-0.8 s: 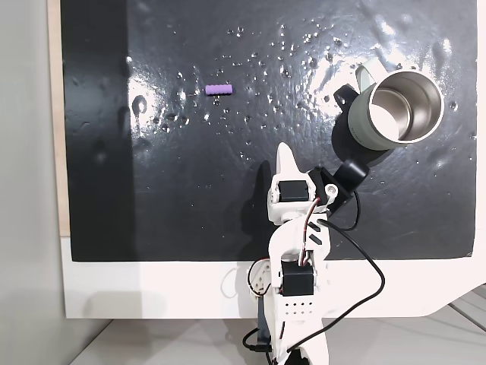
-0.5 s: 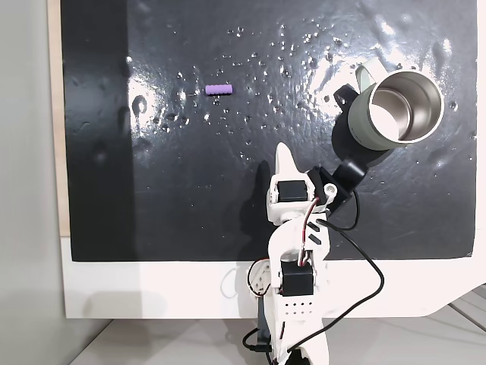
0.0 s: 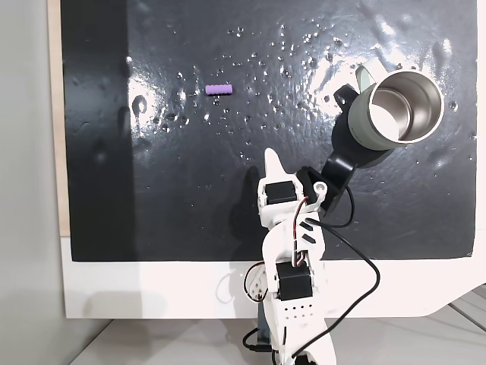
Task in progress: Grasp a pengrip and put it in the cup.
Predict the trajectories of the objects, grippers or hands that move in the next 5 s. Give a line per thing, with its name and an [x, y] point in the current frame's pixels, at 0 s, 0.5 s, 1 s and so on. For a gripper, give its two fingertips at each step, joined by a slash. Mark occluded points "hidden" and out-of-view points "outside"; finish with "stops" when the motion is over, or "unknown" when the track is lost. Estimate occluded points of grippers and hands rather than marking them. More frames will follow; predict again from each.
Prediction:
purple pen grip: [219, 90] [219, 90] hidden hidden hidden hidden hidden hidden hidden [409, 119] [412, 119]
gripper: [275, 151]/[275, 151] [256, 128]/[256, 128] [229, 105]/[225, 61] [217, 102]/[211, 63] [221, 109]/[217, 75] [220, 105]/[218, 91] [221, 104]/[221, 103] [216, 86]/[216, 85] [270, 74]/[270, 72] [385, 107]/[386, 106] [415, 123]/[415, 121]

